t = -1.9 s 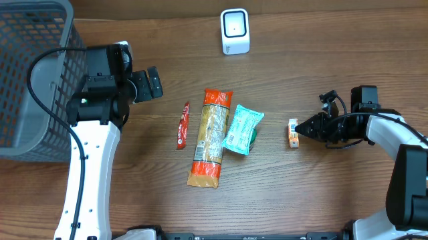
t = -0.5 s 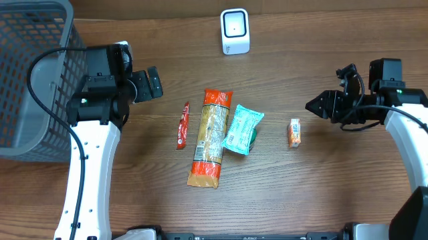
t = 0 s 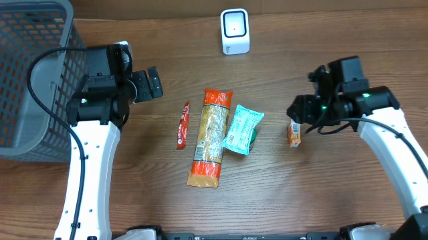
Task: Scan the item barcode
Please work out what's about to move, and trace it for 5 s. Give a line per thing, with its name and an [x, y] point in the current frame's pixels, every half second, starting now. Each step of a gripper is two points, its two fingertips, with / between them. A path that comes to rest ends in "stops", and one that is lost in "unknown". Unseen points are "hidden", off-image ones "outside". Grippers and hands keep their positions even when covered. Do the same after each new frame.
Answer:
teal packet: [243, 129] [243, 129] [243, 129] [243, 129] [243, 129] [243, 129] [243, 130] [255, 125] [317, 117] [330, 129] [331, 136]
right gripper: [288, 114]/[288, 111] [274, 118]/[274, 115] [278, 101]/[278, 97] [269, 109]/[270, 106] [255, 123]/[257, 117] [248, 128]/[251, 118] [245, 129]/[249, 121] [257, 126]/[259, 119] [315, 111]/[320, 109] [328, 122]/[334, 122] [313, 120]/[318, 119]

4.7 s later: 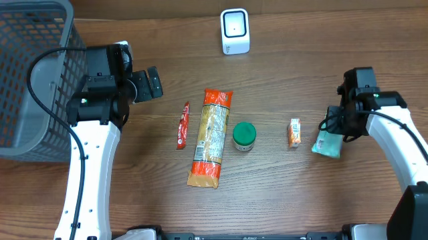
right gripper: [327, 129]/[334, 129] [304, 113]/[308, 112] [284, 103]/[284, 100] [268, 119]/[269, 115] [256, 130]/[257, 125] [253, 127]/[254, 122] [251, 122]/[253, 117] [252, 122]/[253, 117] [252, 122]/[253, 117] [252, 119]/[253, 113] [245, 123]/[256, 117]

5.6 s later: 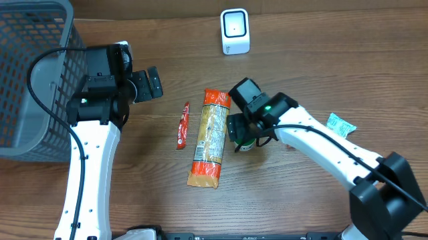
small jar with green lid: [244, 136] [247, 137] [252, 135] stops
right gripper: [232, 139]/[257, 135] [236, 143]/[261, 136] [240, 141]/[265, 133] [241, 140]/[266, 133] [242, 139]/[267, 132] [241, 139]/[268, 132] [240, 140]/[268, 132] [238, 140]/[269, 132] [237, 141]/[270, 132] [238, 139]/[270, 135] [242, 136]/[269, 135]

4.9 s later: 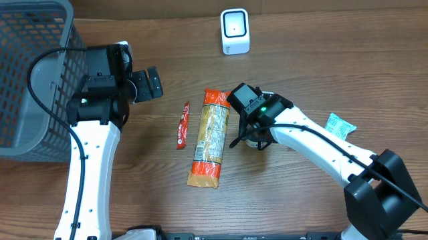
right gripper: [241, 135]/[269, 137] [242, 139]/[267, 130] [237, 143]/[270, 131] [235, 140]/[272, 133] [233, 138]/[272, 134] [232, 137]/[273, 135] [235, 136]/[275, 135] [237, 134]/[277, 134] [239, 133]/[280, 134] [241, 134]/[279, 135] [242, 136]/[278, 135]

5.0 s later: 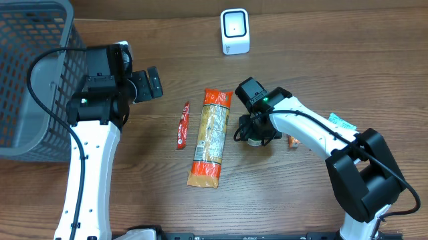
small jar with green lid: [254, 132] [254, 132] [262, 95] [256, 59] [246, 29] [235, 8] [233, 6] [233, 7] [233, 6] [233, 4] [354, 67]
right gripper: [242, 136]/[278, 135] [242, 136]/[278, 135] [249, 100]/[278, 99] [243, 64]/[264, 59] [234, 33]/[252, 28] [226, 11]/[244, 9] [224, 8]/[243, 6] [224, 10]/[242, 8] [224, 9]/[242, 7] [225, 8]/[243, 5] [342, 67]/[367, 72]

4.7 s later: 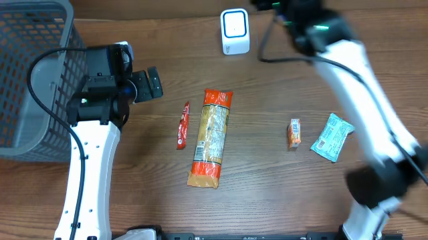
teal packet: [333, 137] [333, 137] [333, 137] [328, 137] [322, 137] stops
small jar with green lid: hidden [354, 67] [377, 124] [352, 135] [352, 129] [365, 124] stops
small orange box: [294, 133] [294, 133] [294, 133] [294, 133] [294, 133] [294, 133] [294, 133] [293, 133] [281, 134] stops
right gripper: outside [342, 67]/[367, 72] [366, 116]/[390, 127] [343, 127]/[361, 142] [344, 121]/[360, 137] [354, 112]/[369, 124] [345, 101]/[356, 98] [309, 125]/[313, 120] [278, 133]/[281, 127] [266, 135]/[268, 129] [259, 135]/[260, 130]

